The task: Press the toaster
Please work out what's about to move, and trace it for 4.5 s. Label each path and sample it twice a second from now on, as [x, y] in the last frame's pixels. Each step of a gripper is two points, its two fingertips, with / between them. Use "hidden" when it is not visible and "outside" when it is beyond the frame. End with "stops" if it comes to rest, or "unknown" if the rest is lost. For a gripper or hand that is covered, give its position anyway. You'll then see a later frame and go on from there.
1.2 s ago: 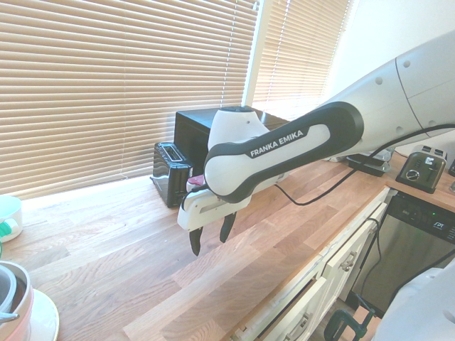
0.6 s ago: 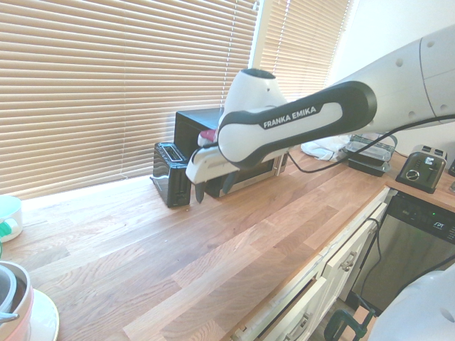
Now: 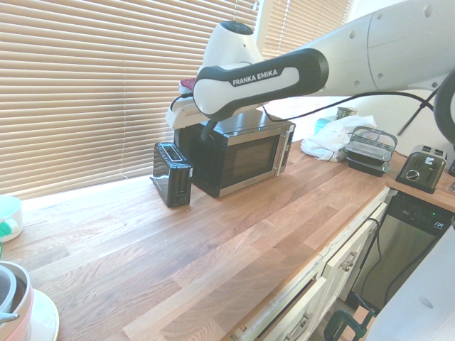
robot gripper: [181, 147]/[203, 140] [175, 146]/[199, 140] [169, 153]/[193, 146] [174, 156]/[188, 152] [178, 160]/[184, 159] [178, 167]/[183, 165] [177, 174]/[182, 172] [176, 179]/[180, 178] stops

